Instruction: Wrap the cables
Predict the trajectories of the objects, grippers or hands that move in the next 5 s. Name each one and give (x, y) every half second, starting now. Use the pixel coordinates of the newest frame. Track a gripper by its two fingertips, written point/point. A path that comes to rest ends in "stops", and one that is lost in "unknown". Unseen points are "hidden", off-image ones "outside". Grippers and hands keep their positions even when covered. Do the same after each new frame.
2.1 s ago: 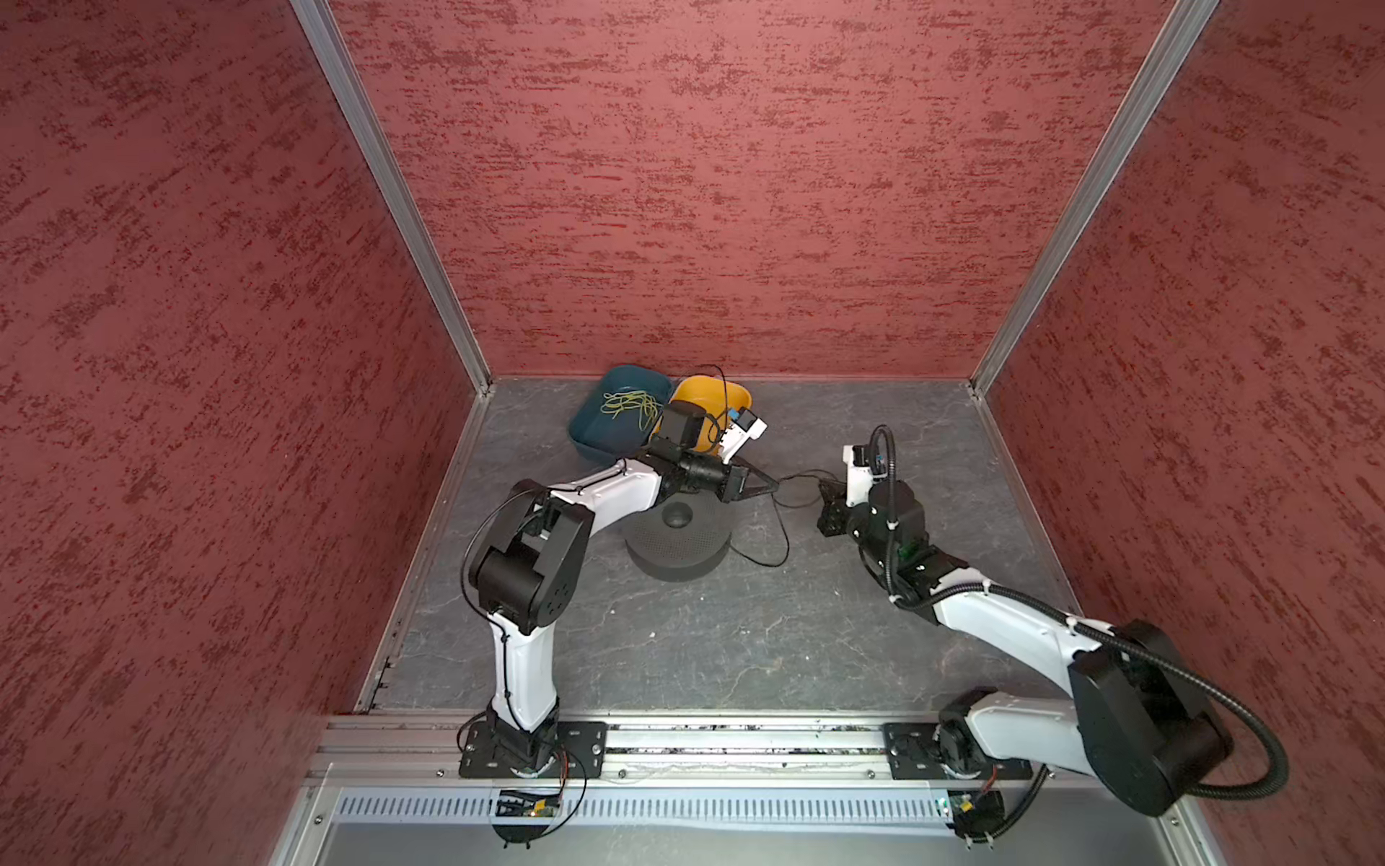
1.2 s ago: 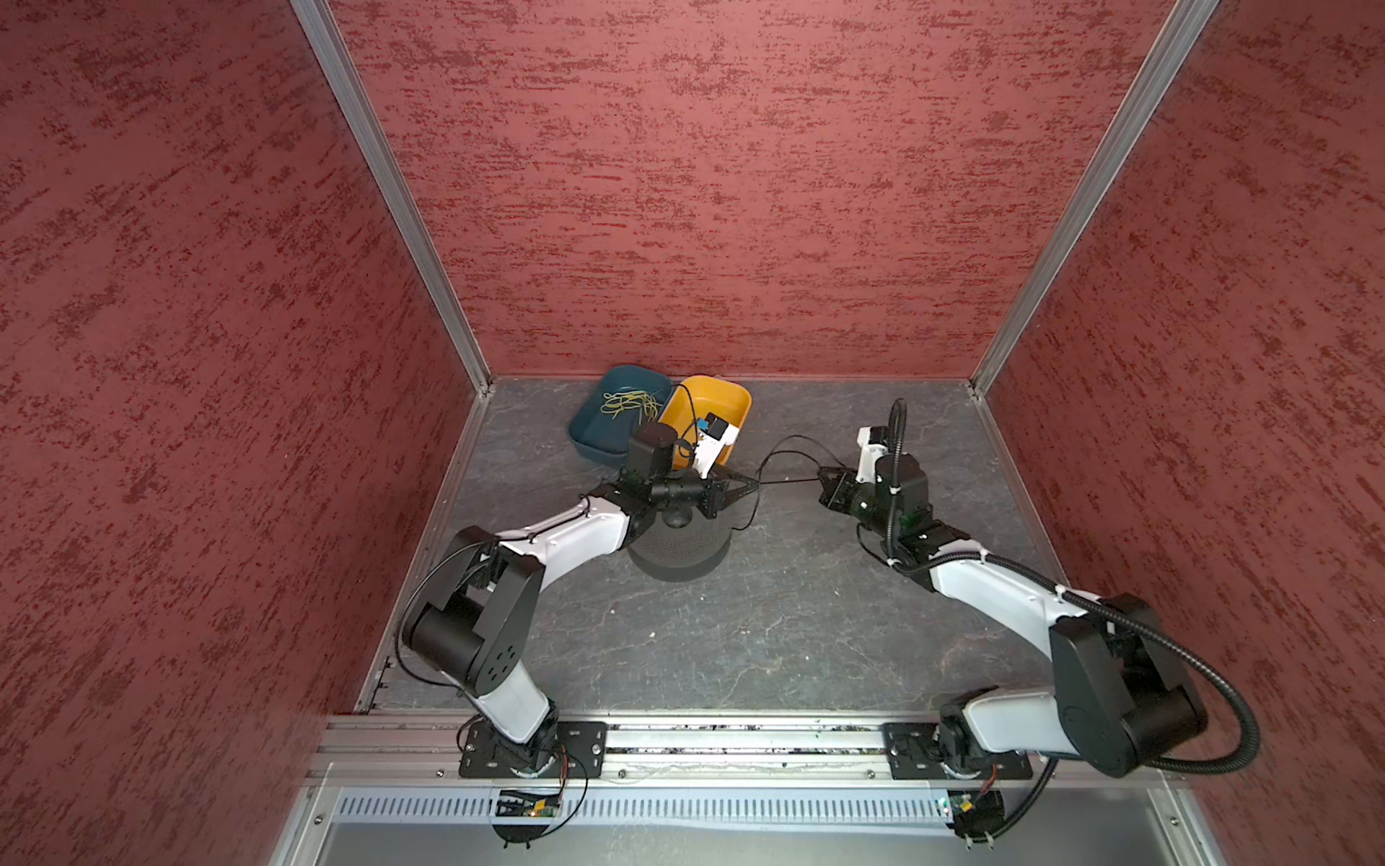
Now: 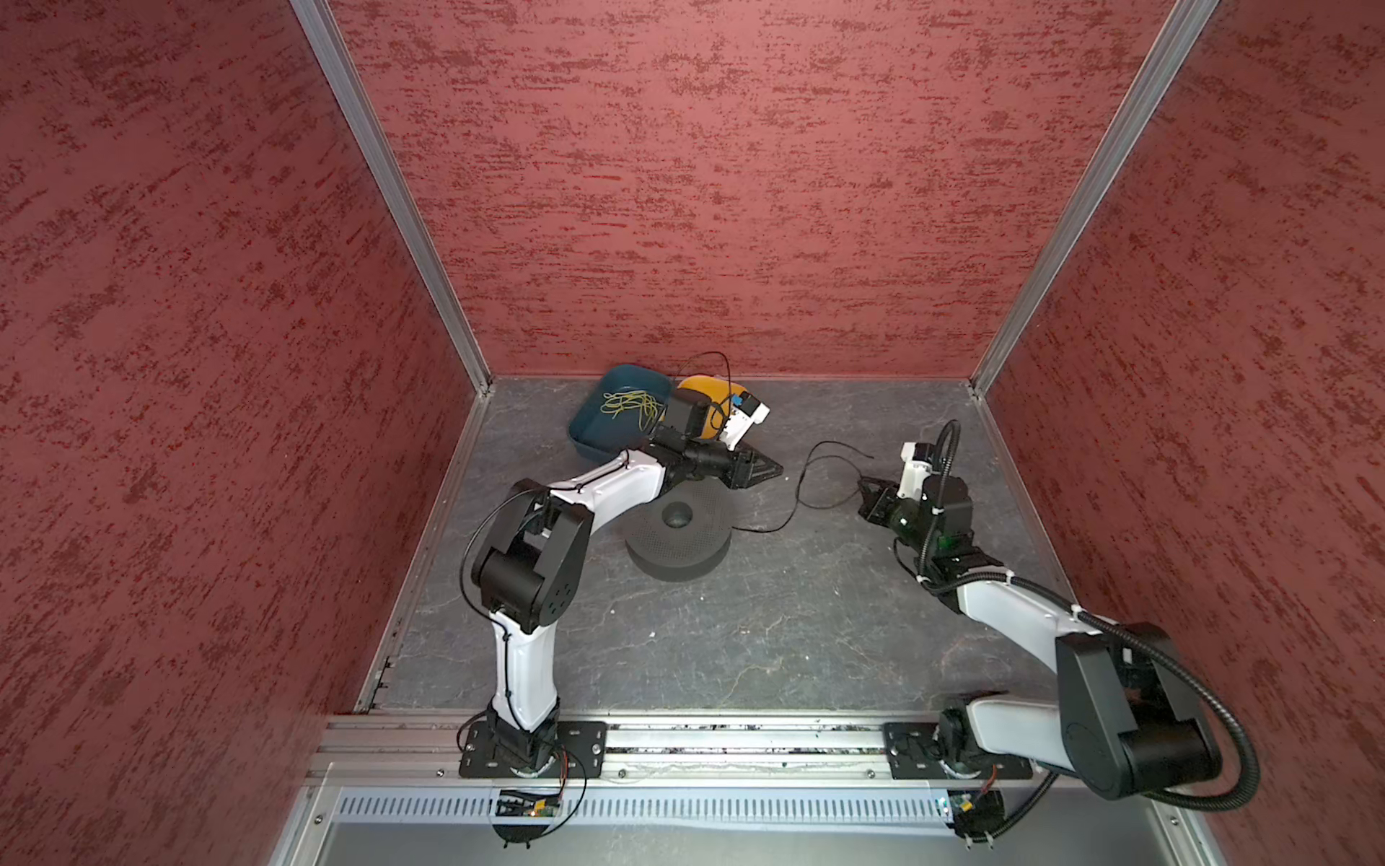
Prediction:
thin black cable: (811, 483) (807, 485) (802, 487) (798, 486) (794, 486) (791, 488) (788, 496) (788, 505) (786, 508) (782, 505) (778, 470)
robot's left gripper: (775, 466)/(782, 472) (788, 491)/(795, 496) (791, 494)/(792, 495) (783, 492)/(783, 492) (779, 495)/(779, 495) (776, 488)/(776, 488) (775, 494)/(775, 494) (772, 506)/(772, 506) (772, 508)/(772, 508) (761, 510)/(761, 510) (730, 470)/(730, 470)
robot's right gripper: (858, 480)/(859, 480) (850, 478)/(851, 478) (848, 479)/(849, 479) (849, 480)/(850, 480) (832, 483)/(854, 486) (841, 469)/(864, 464) (792, 489)/(814, 479) (796, 487)/(822, 477) (792, 489)/(812, 479) (806, 484)/(808, 484) (821, 487)/(823, 487)

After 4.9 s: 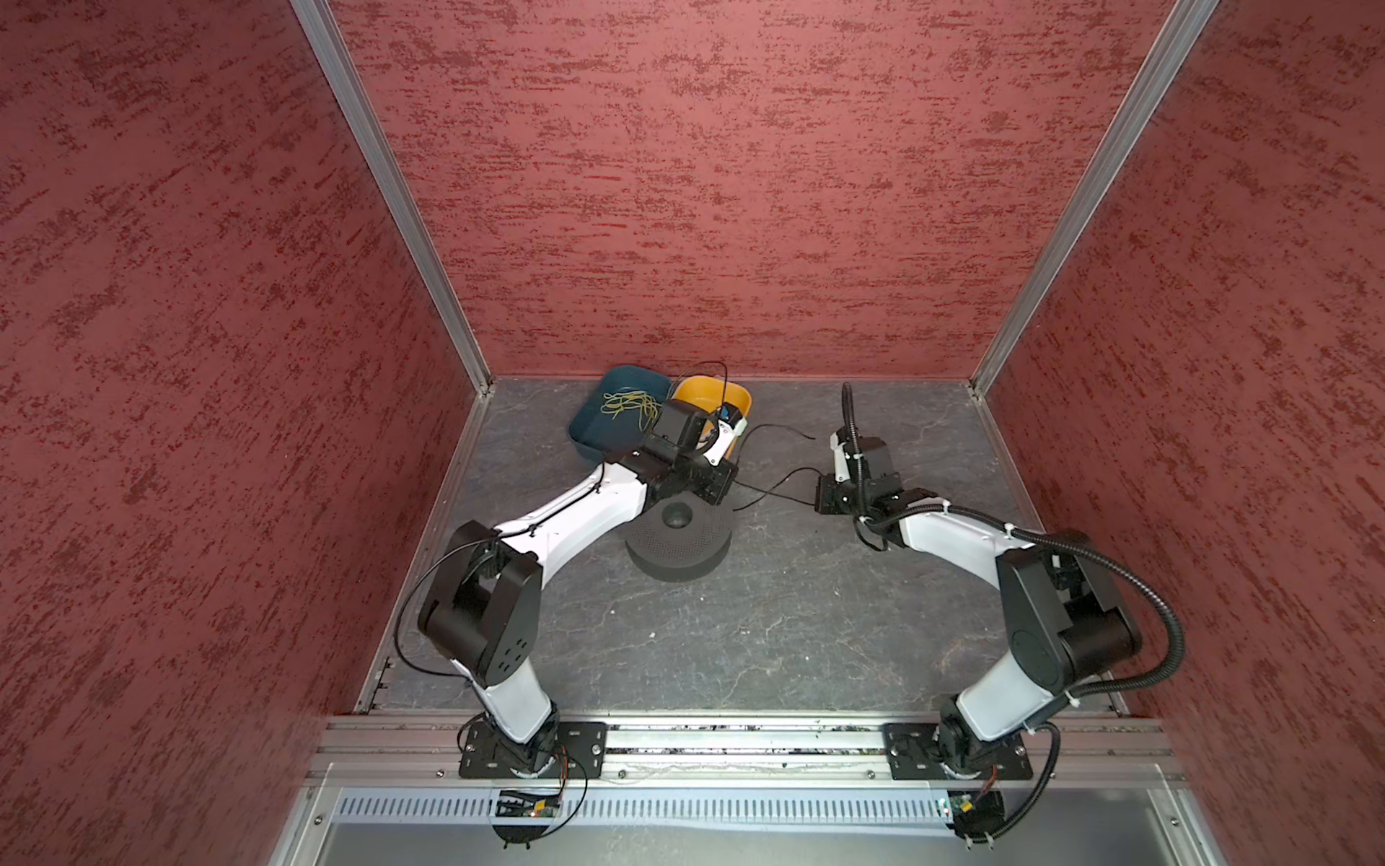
grey spool: (677, 526) (677, 526) (677, 526) (677, 526) (677, 526) (677, 526) (674, 521) (684, 504) (688, 485) (692, 466) (692, 461)
robot's left gripper: (733, 474)/(733, 474) (747, 452)/(747, 452) (748, 447)/(779, 464) (671, 473)/(703, 477) (616, 505)/(647, 494) (605, 524)/(633, 508) (596, 531)/(621, 513) (596, 529)/(619, 511) (610, 504)/(625, 485) (638, 476)/(652, 461) (645, 474)/(658, 460)
robot's right gripper: (822, 487)/(824, 487) (824, 492)/(858, 505) (850, 483)/(893, 497) (777, 503)/(804, 501) (734, 503)/(747, 508) (707, 506)/(712, 512) (703, 499)/(703, 500) (720, 481)/(720, 482) (732, 446)/(731, 447) stops

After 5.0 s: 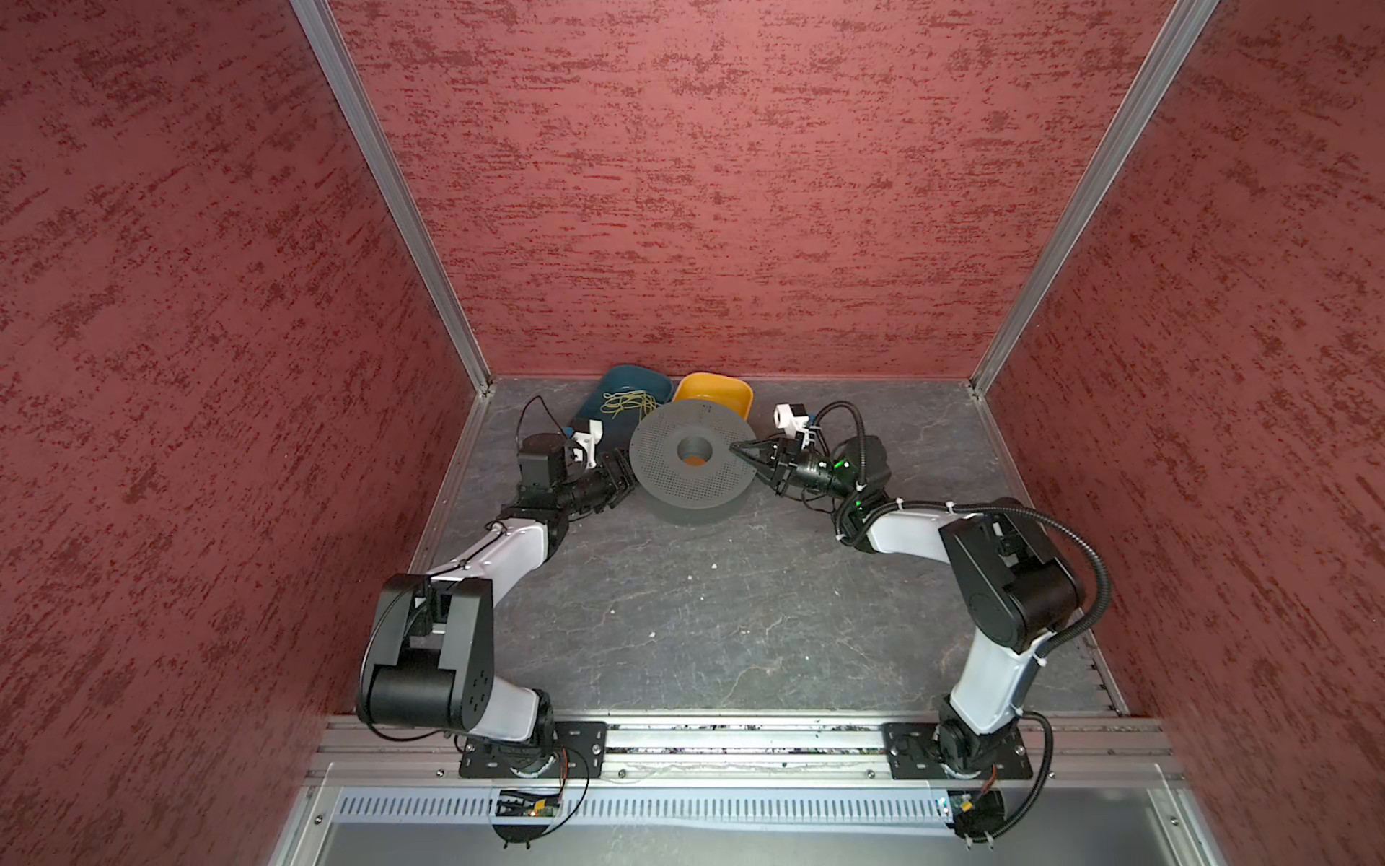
thin black cable: (775, 468) (775, 468) (775, 468) (775, 483) (760, 501) (747, 516) (734, 537) (737, 550) (742, 518) (802, 485) hidden
grey spool: (692, 461) (692, 461) (703, 459) (691, 445) (689, 436) (689, 430) (686, 422) (699, 434) (694, 461) stops
robot's left gripper: (644, 475)/(657, 461) (655, 473)/(663, 464) (663, 455)/(663, 455) (644, 434)/(645, 433) (647, 418)/(648, 418) (648, 420)/(649, 419) (644, 403)/(645, 402) (667, 413)/(668, 412) (671, 429)/(672, 429) (678, 436)/(679, 436) (665, 426)/(666, 426)
robot's right gripper: (733, 444)/(733, 445) (733, 443)/(733, 445) (745, 448)/(742, 455) (794, 434)/(807, 442) (756, 488)/(786, 465) (748, 476)/(769, 459) (741, 492)/(742, 490) (742, 463)/(744, 461) (729, 410)/(734, 407) (755, 393)/(758, 391) (758, 459)/(771, 452)

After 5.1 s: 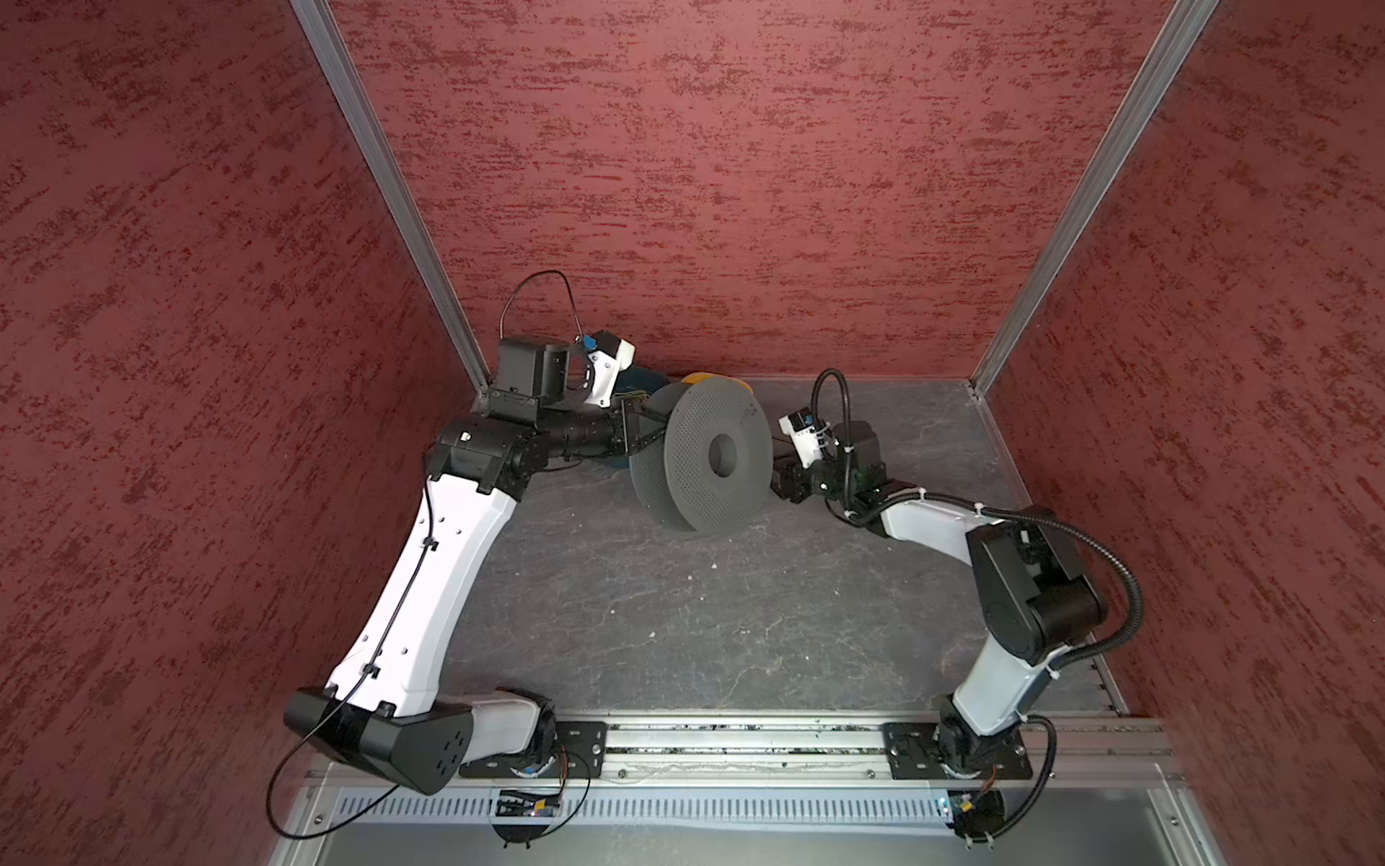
thin black cable: hidden hidden hidden (775, 544) (773, 562) (775, 561) (778, 504) (781, 455) hidden hidden hidden
grey spool: (701, 455) (709, 433) (715, 413) (712, 418) (703, 429) (697, 452) (703, 470) (708, 481) (710, 454) (712, 449) (710, 441)
robot's left gripper: (667, 425)/(668, 425) (673, 400)/(674, 399) (672, 386)/(673, 385) (667, 385)/(668, 384) (649, 377)/(650, 377) (671, 426)/(672, 426) (696, 451)/(698, 451) (680, 439)/(681, 439) (679, 420)/(680, 420) (683, 416)/(683, 416) (675, 406)/(676, 406)
robot's right gripper: (756, 469)/(772, 459) (763, 492)/(789, 469) (741, 499)/(769, 468) (731, 464)/(745, 452) (697, 524)/(698, 522) (684, 484)/(685, 482) (765, 424)/(767, 422) (763, 475)/(768, 469) (778, 480)/(790, 468) (763, 465)/(779, 453) (756, 475)/(757, 474)

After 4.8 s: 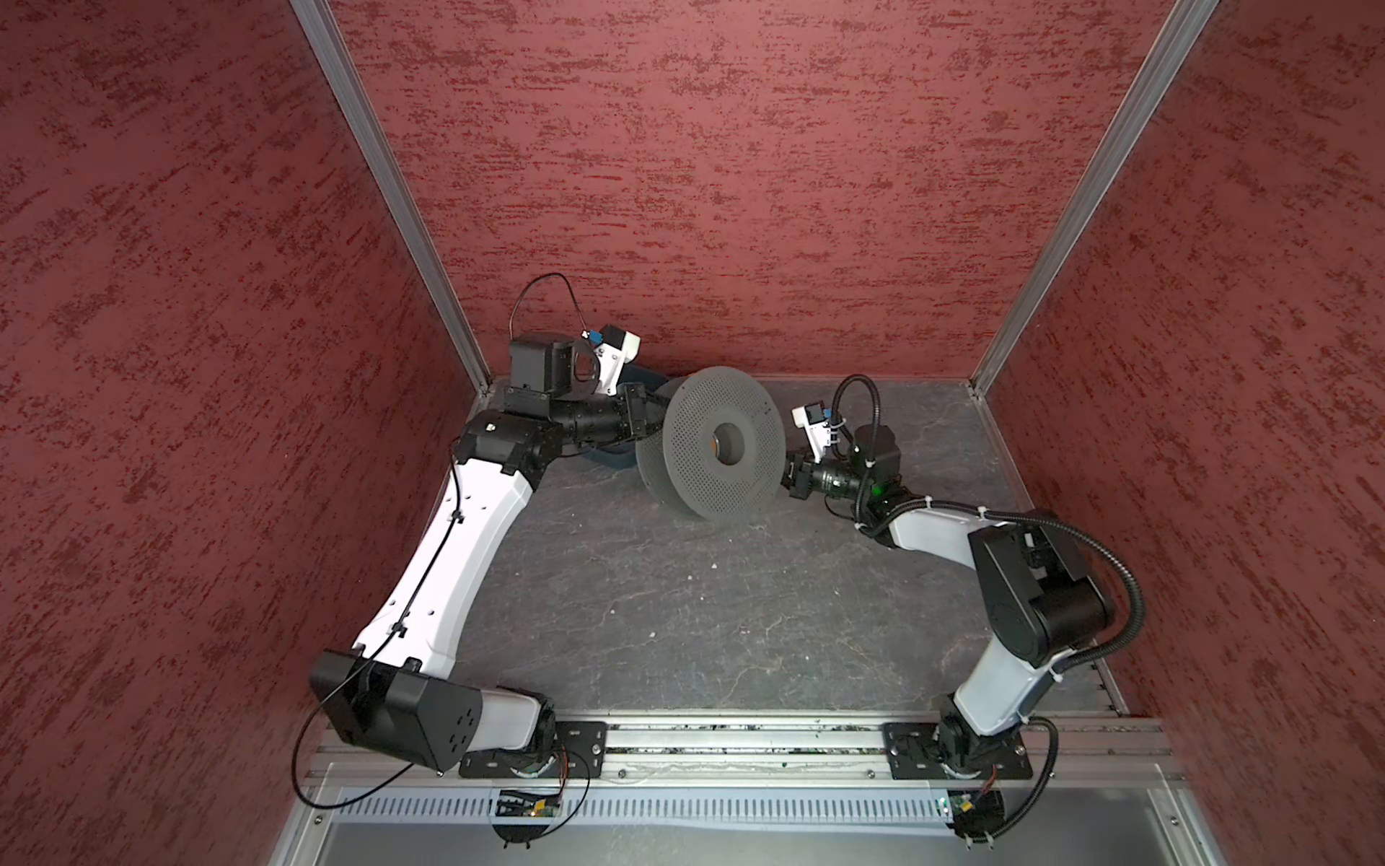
grey spool: (712, 444) (712, 436) (749, 427) (768, 425) (769, 428) (775, 449) (783, 469) (783, 496) (782, 518) (784, 525) (787, 531)
robot's left gripper: (680, 412)/(681, 411) (676, 418)/(676, 417) (713, 411)/(714, 410) (731, 419)/(732, 418) (727, 425)/(727, 425) (734, 452)/(735, 451) (750, 459)/(750, 458) (753, 485)/(753, 484) (745, 513)/(746, 512) (740, 524)/(744, 518) (728, 546)/(738, 531)
robot's right gripper: (757, 458)/(758, 457) (756, 494)/(756, 494) (751, 486)/(751, 487) (767, 462)/(767, 462) (766, 468)/(766, 471) (790, 509)/(794, 516) (809, 543)/(818, 550) (875, 529)/(887, 533) (854, 543)/(883, 556) (842, 519)/(870, 528) (839, 512)/(868, 520)

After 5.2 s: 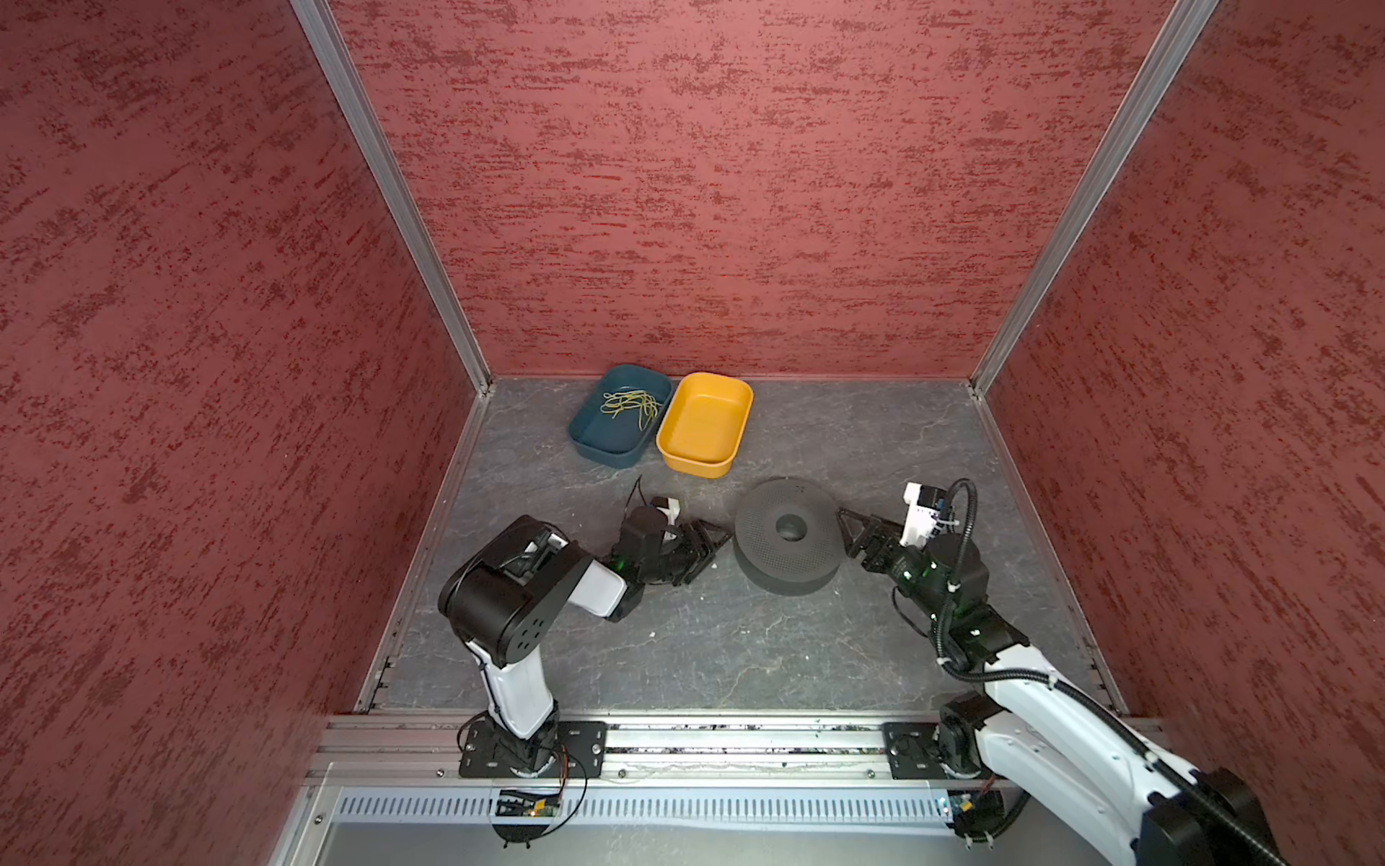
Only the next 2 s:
robot's left gripper: (716, 554)/(731, 535) (687, 557)/(710, 537) (580, 480)/(629, 471) (536, 502)/(586, 495) (530, 493)/(579, 485)
robot's right gripper: (838, 511)/(869, 518) (835, 490)/(879, 498) (865, 477)/(917, 485) (888, 473)/(943, 480) (915, 495)/(970, 508)

